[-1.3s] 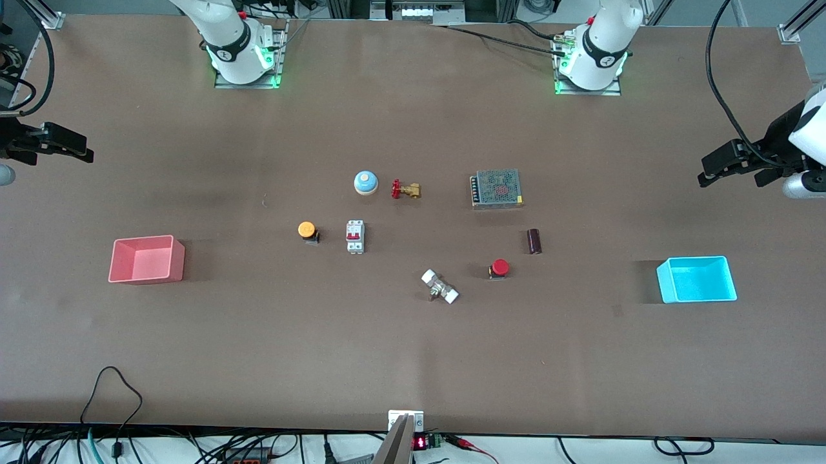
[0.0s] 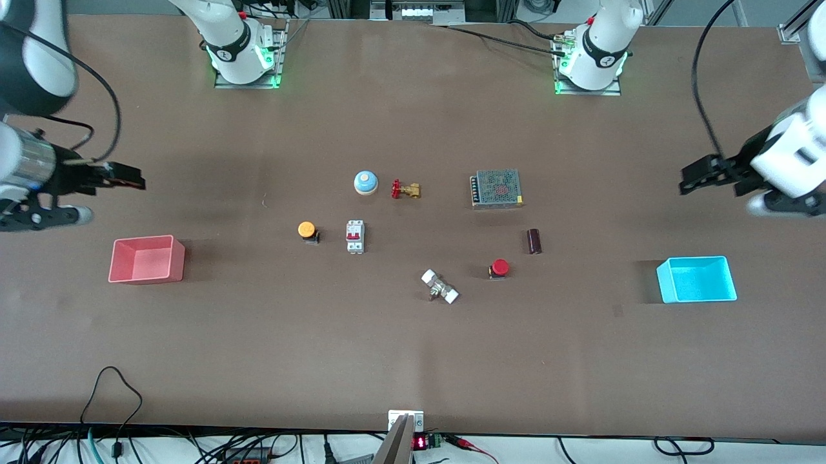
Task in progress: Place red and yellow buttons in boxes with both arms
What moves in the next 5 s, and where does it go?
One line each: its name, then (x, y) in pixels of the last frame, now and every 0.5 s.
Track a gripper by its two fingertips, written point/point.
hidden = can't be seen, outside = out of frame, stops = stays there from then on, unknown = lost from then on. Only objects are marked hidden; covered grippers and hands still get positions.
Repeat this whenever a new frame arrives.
yellow push button: (308, 232) (308, 232) (308, 232) (308, 232) (308, 232) (308, 232) (308, 232) (239, 238) (158, 240) (137, 252) (145, 260)
red push button: (498, 268) (498, 268) (498, 268) (498, 268) (498, 268) (498, 268) (495, 267) (505, 267) (602, 269) (685, 268) (705, 271)
robot's left gripper: (681, 191)/(732, 192) (627, 228)/(671, 231) (549, 250)/(587, 255) (494, 261)/(530, 260) (483, 276)/(518, 273) (480, 270)/(513, 268) (483, 270)/(509, 268) (489, 272)/(503, 271) (592, 270)/(608, 270) (685, 267)/(701, 266) (701, 275)/(718, 274)
robot's right gripper: (96, 190)/(141, 185) (174, 218)/(214, 215) (252, 220)/(289, 219) (273, 229)/(308, 232) (284, 230)/(319, 232) (289, 233)/(316, 234) (297, 234)/(311, 234) (249, 244)/(264, 243) (116, 239)/(132, 237) (126, 254)/(140, 253) (134, 265)/(148, 264)

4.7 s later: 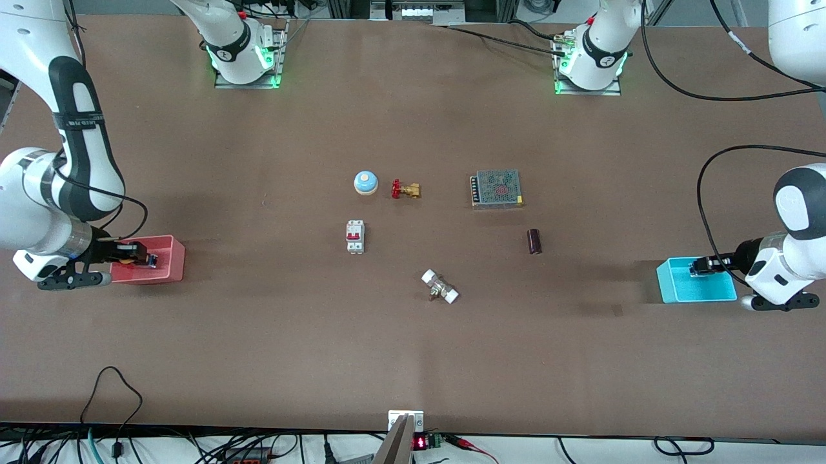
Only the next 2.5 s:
red push button: (702, 267) (707, 273) (706, 280) (700, 284) stops
robot's left gripper: (695, 267)/(711, 266) (702, 277)/(718, 277) (701, 281)/(716, 281) (690, 285)/(705, 285) (687, 288)/(716, 288) (713, 281)/(755, 284)
robot's right gripper: (130, 260)/(144, 259) (136, 265)/(150, 263) (138, 264)/(155, 262) (133, 265)/(162, 262) (102, 251)/(139, 245) (59, 202)/(110, 195)

